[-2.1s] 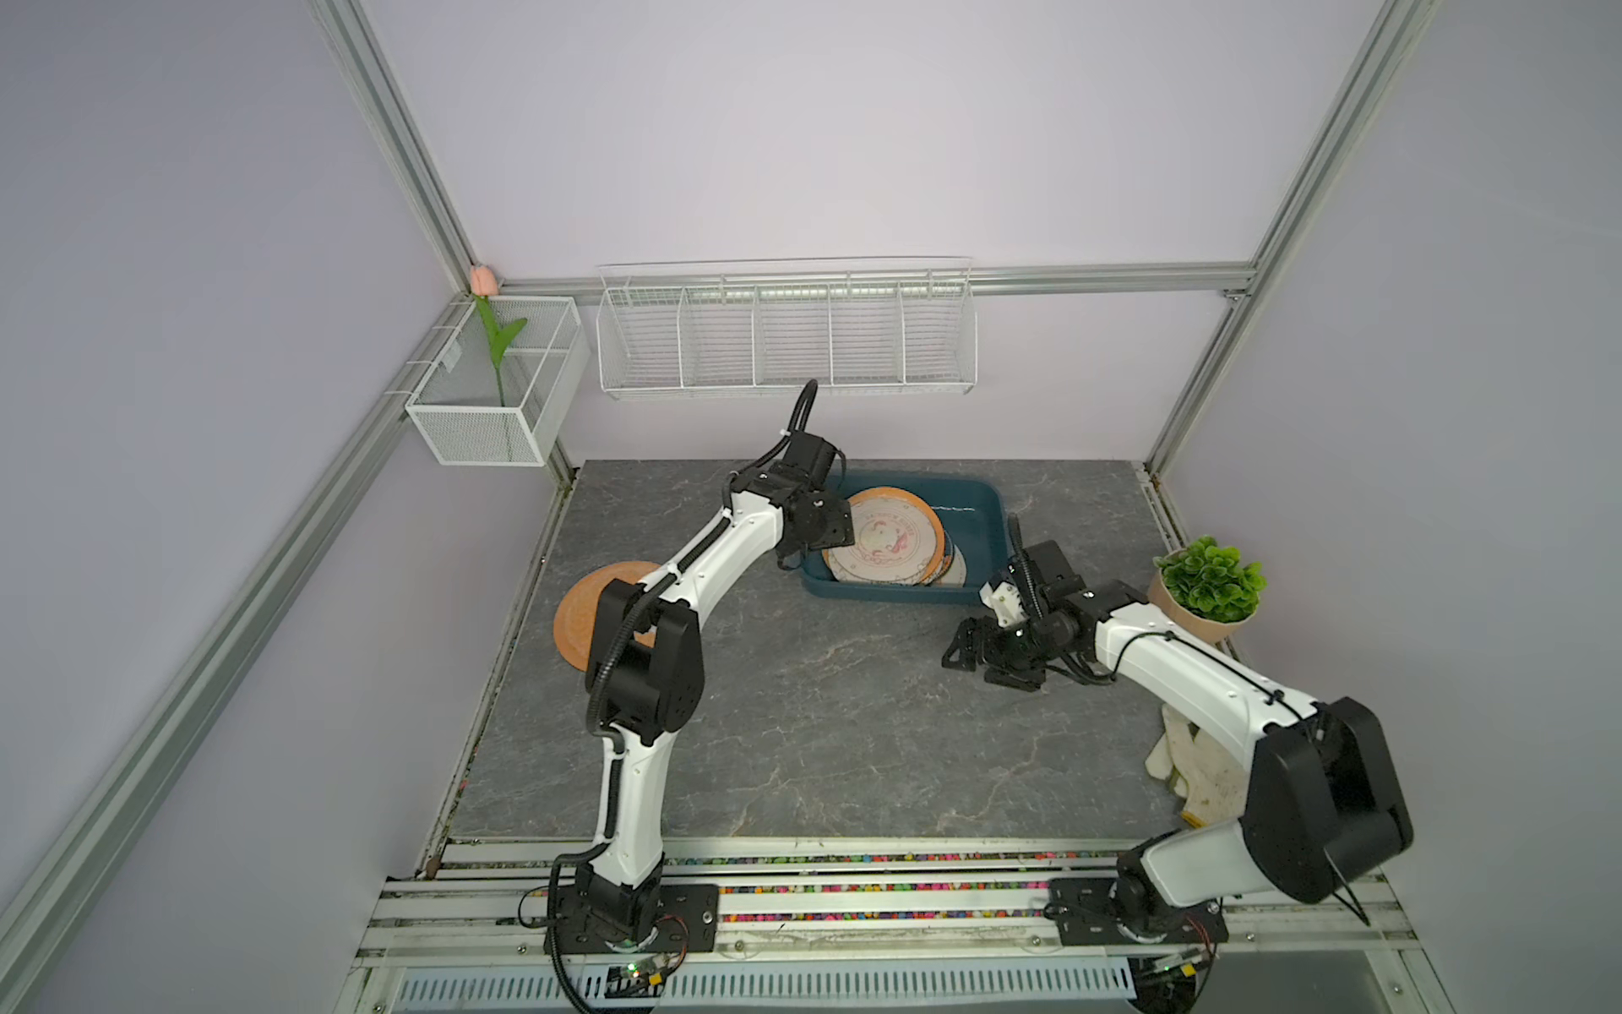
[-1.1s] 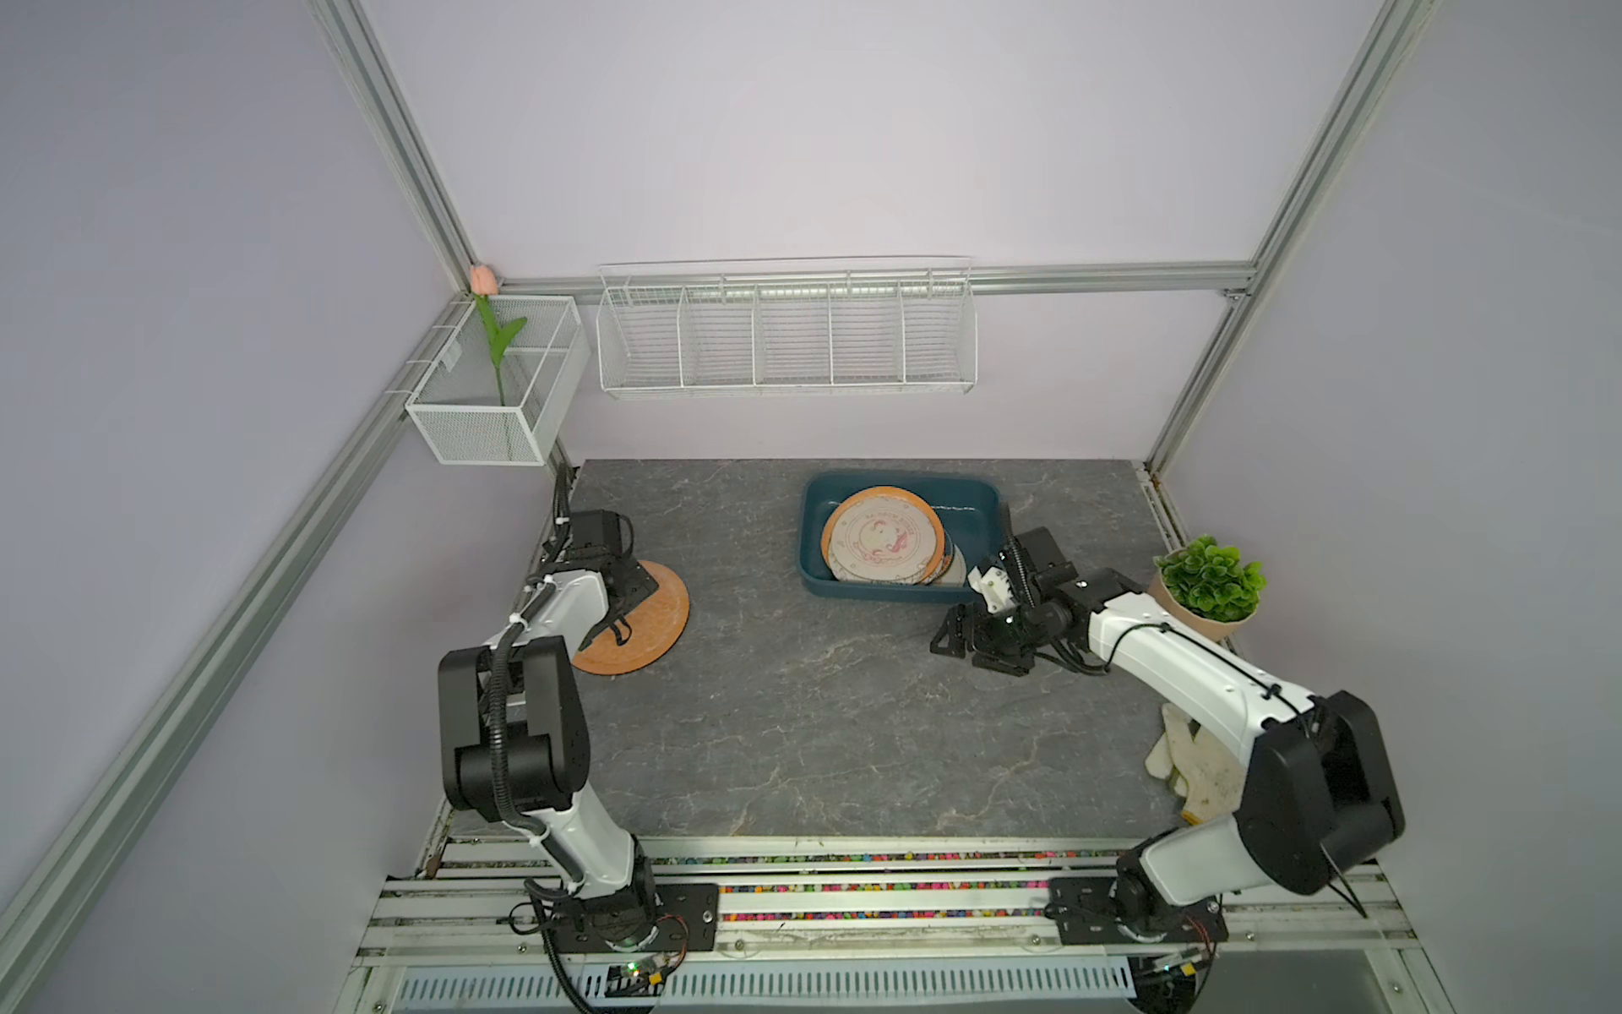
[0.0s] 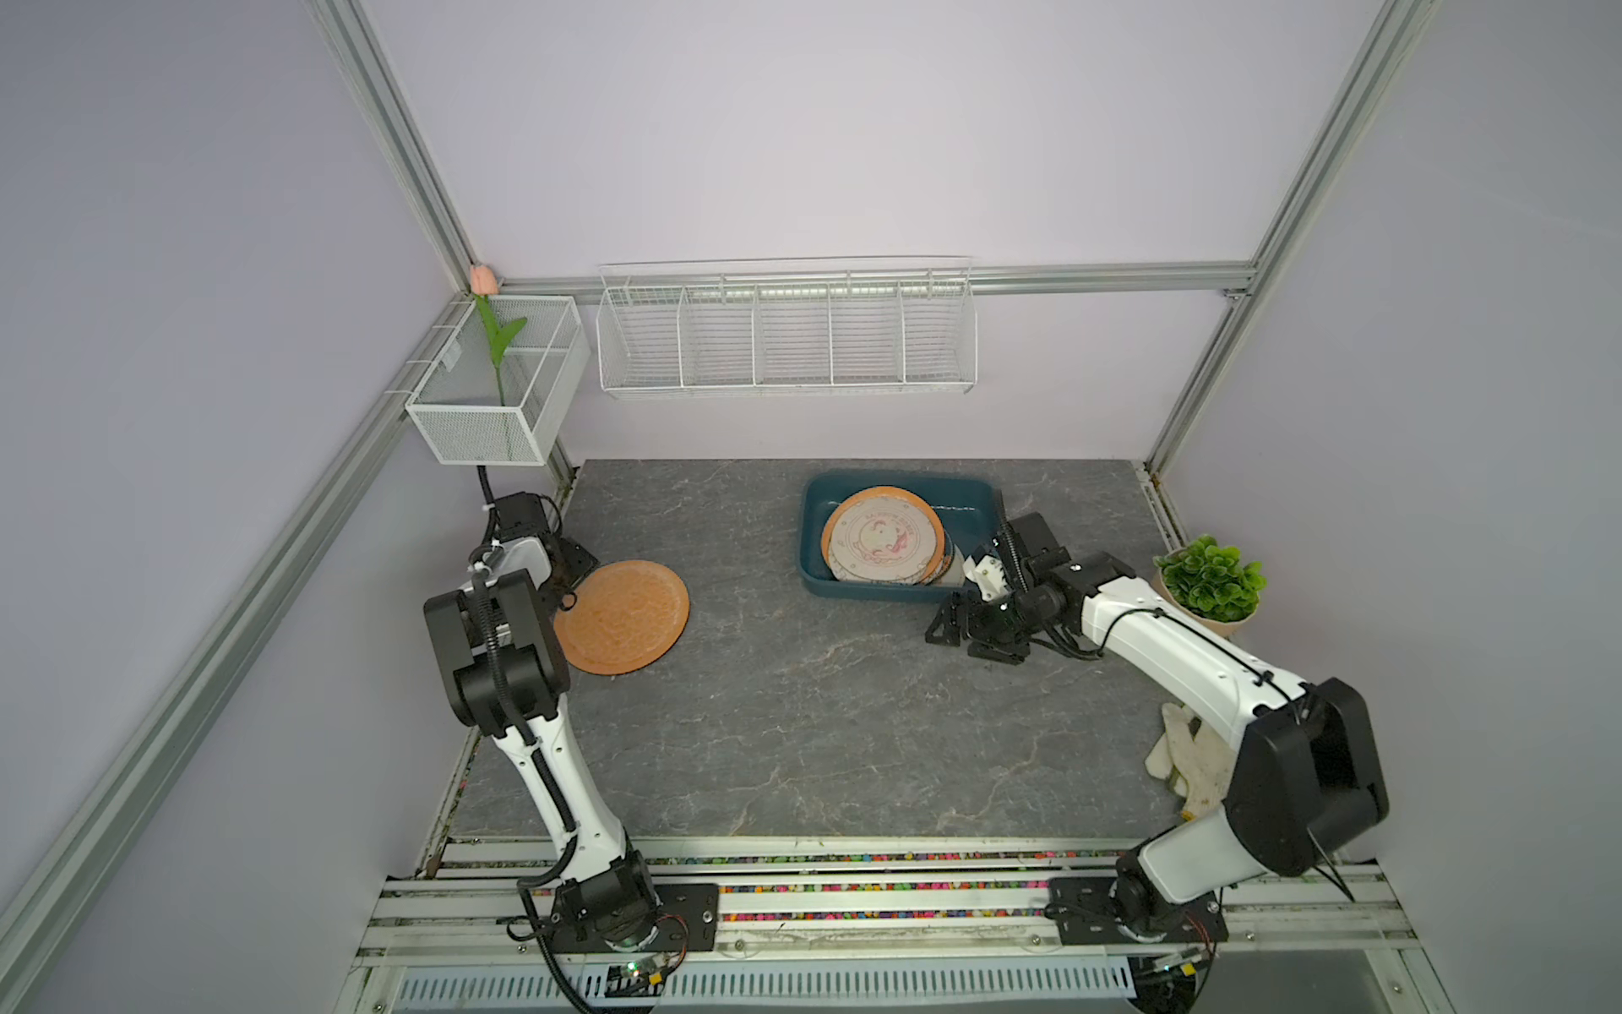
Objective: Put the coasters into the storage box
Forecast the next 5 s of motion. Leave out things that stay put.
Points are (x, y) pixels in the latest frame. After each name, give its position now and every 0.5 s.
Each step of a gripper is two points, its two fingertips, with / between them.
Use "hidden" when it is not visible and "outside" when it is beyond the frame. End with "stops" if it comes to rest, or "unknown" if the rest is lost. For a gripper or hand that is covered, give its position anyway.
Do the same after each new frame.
round cork coaster: (621, 616) (631, 621) (701, 665) (731, 691) (735, 695) (769, 691) (842, 696) (872, 700) stops
robot's left gripper: (558, 598)/(588, 567) (579, 596)/(607, 570) (657, 621)/(686, 597) (686, 640)/(725, 610) (650, 697)/(703, 662) (681, 691)/(732, 664) (792, 672)/(842, 658) (796, 686)/(844, 673) (803, 702)/(846, 691) stops
robot's right gripper: (927, 639)/(968, 652) (925, 638)/(966, 651) (921, 633)/(961, 646) (908, 641)/(949, 651) (909, 651)/(951, 661) (915, 658)/(956, 668) (918, 666)/(961, 676) (922, 698)/(966, 706) (916, 707)/(958, 714) (907, 704)/(948, 709) (905, 704)/(946, 708)

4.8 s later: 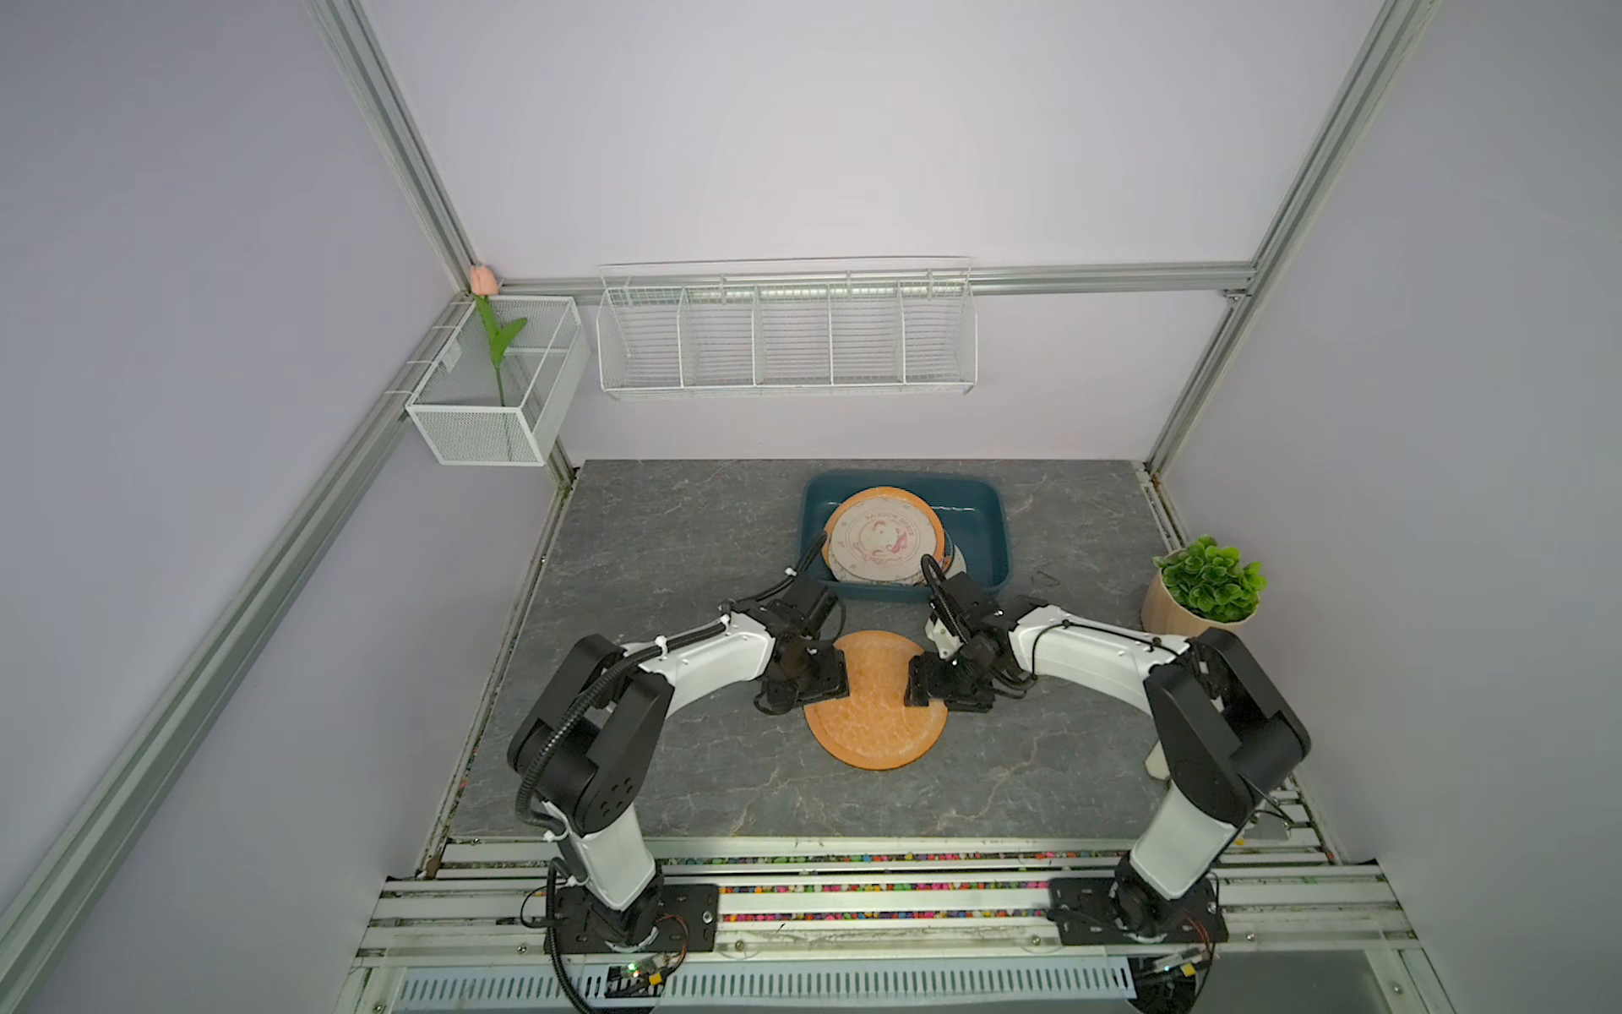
round cork coaster: (874, 700) (874, 700) (873, 698) (873, 696) (873, 695) (884, 678) (908, 581) (895, 540) (879, 531) stops
robot's left gripper: (807, 703)/(847, 693) (807, 703)/(847, 694) (807, 703)/(846, 695) (807, 702)/(846, 694) (809, 702)/(849, 693) (791, 702)/(841, 686) (783, 692)/(834, 673) (783, 691)/(834, 670) (778, 694)/(829, 671) (774, 694)/(825, 671) (734, 663)/(794, 644)
robot's right gripper: (905, 704)/(946, 708) (903, 704)/(945, 708) (903, 704)/(944, 708) (894, 699)/(932, 703) (899, 703)/(909, 704) (912, 692)/(920, 693) (934, 586)/(941, 587) (913, 535)/(918, 537) (908, 543)/(925, 548) (912, 563)/(955, 571) (927, 552)/(975, 557)

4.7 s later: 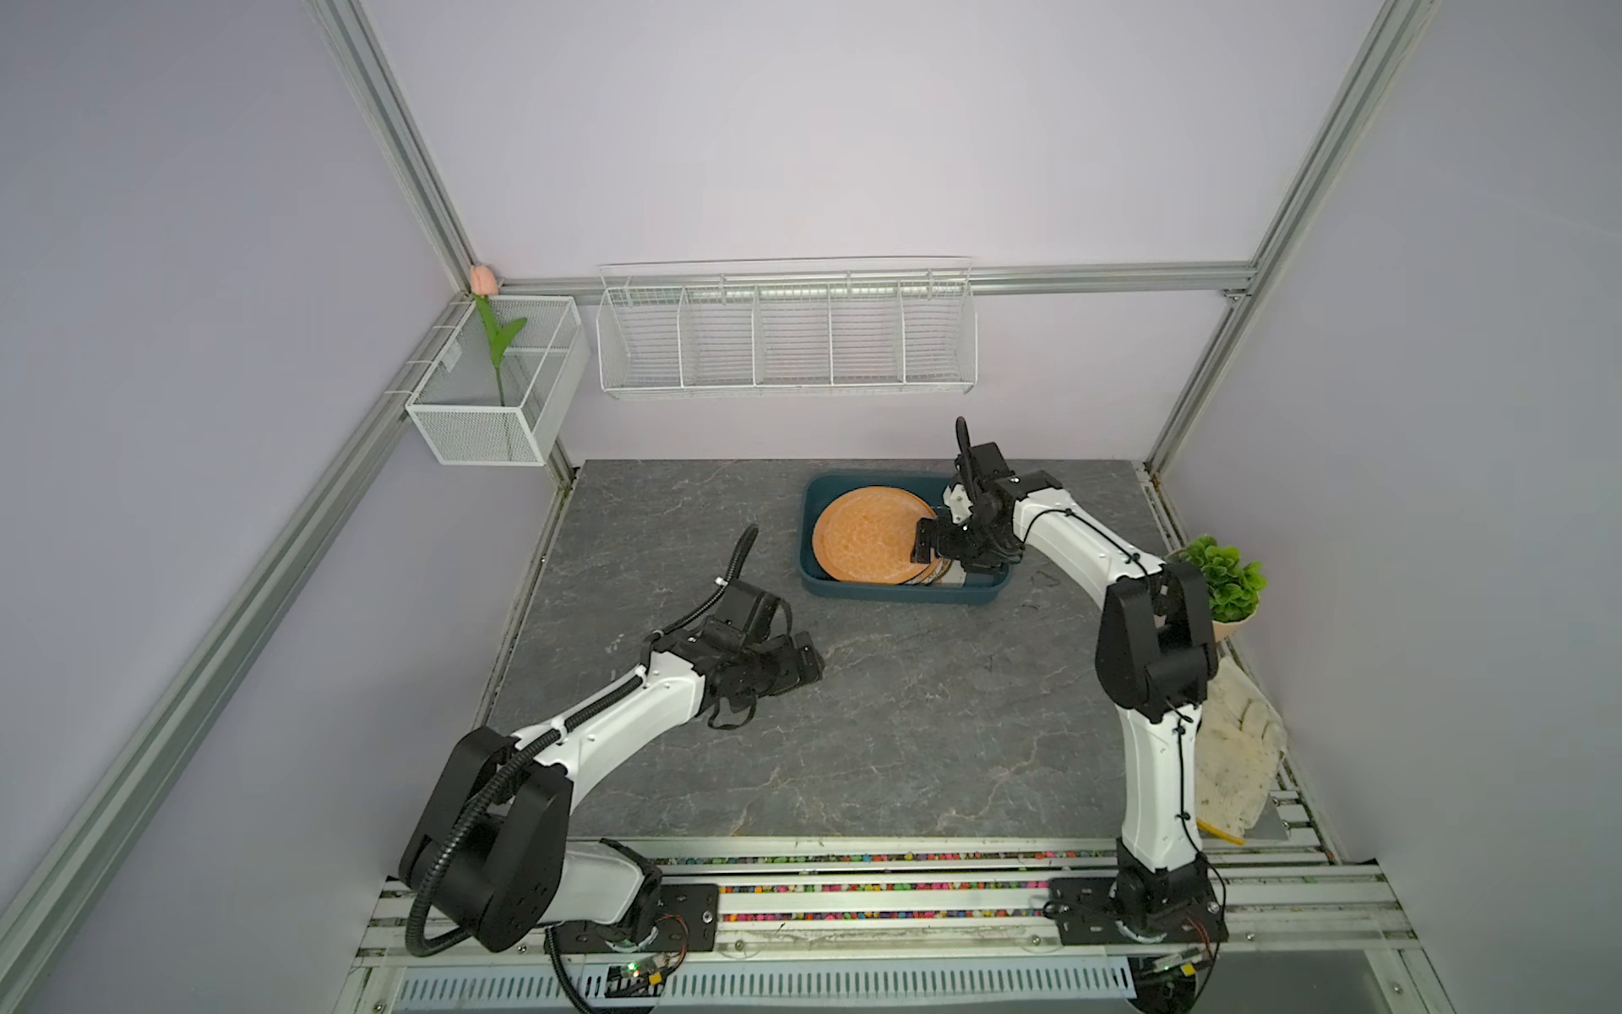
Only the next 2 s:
robot's left gripper: (767, 686)/(820, 664) (687, 632)/(750, 612) (606, 627)/(670, 605) (598, 610)/(662, 591) (601, 615)/(664, 597)
robot's right gripper: (913, 559)/(964, 568) (941, 559)/(990, 560) (1000, 585)/(1051, 578) (1060, 598)/(1113, 602) (1053, 615)/(1105, 616)

